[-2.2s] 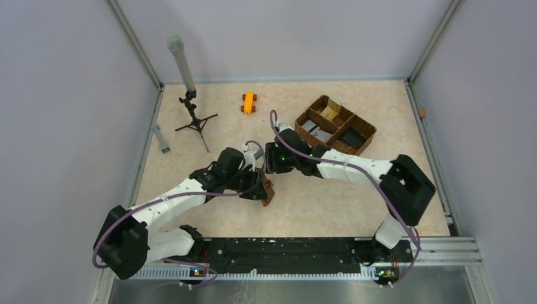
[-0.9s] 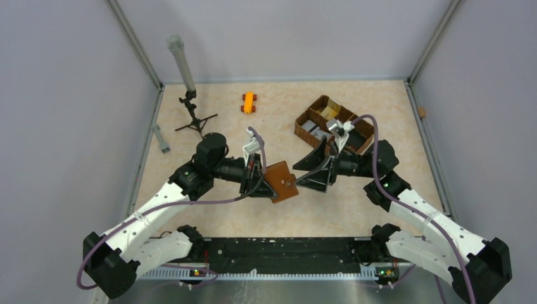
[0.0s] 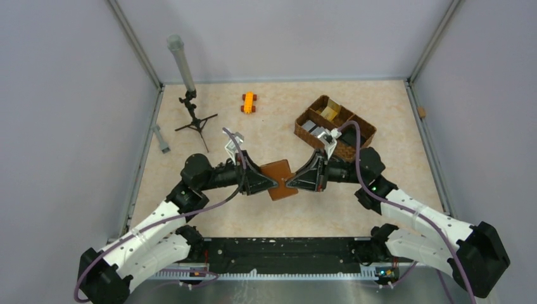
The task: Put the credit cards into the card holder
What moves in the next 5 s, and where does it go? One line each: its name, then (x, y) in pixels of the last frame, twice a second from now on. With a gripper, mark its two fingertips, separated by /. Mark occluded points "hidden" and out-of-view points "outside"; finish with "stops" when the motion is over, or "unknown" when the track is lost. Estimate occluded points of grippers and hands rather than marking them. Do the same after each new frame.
brown leather card holder: (279, 180) (277, 189) (276, 196) stops
robot's left gripper: (277, 178)/(278, 182) (278, 180)/(279, 181) (276, 196)/(277, 196) stops
robot's right gripper: (285, 181)/(285, 180) (288, 172)/(301, 166) (294, 182)/(311, 182) (282, 194)/(293, 194) (281, 191)/(290, 191) (284, 193)/(291, 193) (287, 192)/(292, 193) (287, 191)/(291, 191) (288, 190)/(290, 191) (288, 192)/(288, 192) (285, 192)/(285, 192)

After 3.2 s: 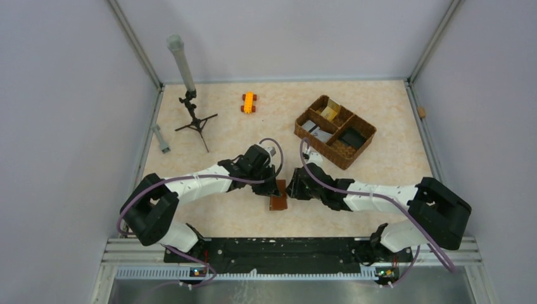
robot's right gripper: (286, 190)/(291, 190) (288, 192)/(291, 192) (288, 190)/(289, 190) (286, 191)/(286, 191) (283, 192)/(283, 192) (283, 193)/(283, 193) (283, 191)/(283, 191) (281, 191)/(281, 191) (277, 190)/(277, 190) stops

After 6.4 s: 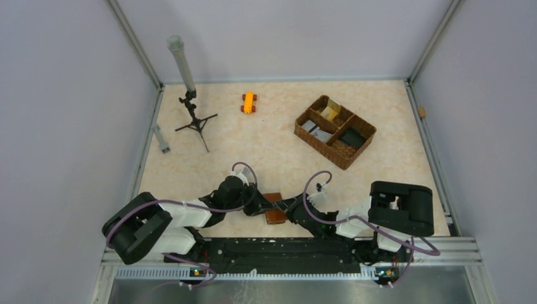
robot's left gripper: (273, 206)/(274, 205) (272, 208)/(273, 207) (270, 210)/(271, 209) (269, 202)/(270, 201) (269, 196)/(271, 195) (271, 196)/(272, 196) (271, 196)/(272, 196) (262, 198)/(272, 194) (259, 200)/(265, 197) stops
robot's right gripper: (276, 204)/(276, 204) (276, 206)/(276, 206) (276, 211)/(276, 211) (277, 219)/(277, 219) (283, 207)/(286, 207) (282, 200)/(287, 200) (277, 196)/(283, 195) (279, 195)/(284, 195) (270, 189)/(277, 187) (272, 194)/(278, 192) (268, 196)/(275, 193)

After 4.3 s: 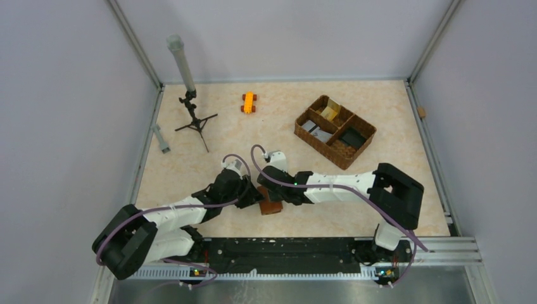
robot's right gripper: (271, 193)/(277, 191) (270, 195)/(277, 192) (272, 196)/(277, 194) (274, 193)/(274, 193) (273, 193)/(273, 193) (272, 194)/(272, 194) (272, 195)/(272, 195) (270, 198)/(270, 198) (271, 201)/(271, 201) (266, 209)/(269, 207) (278, 203)/(279, 203)

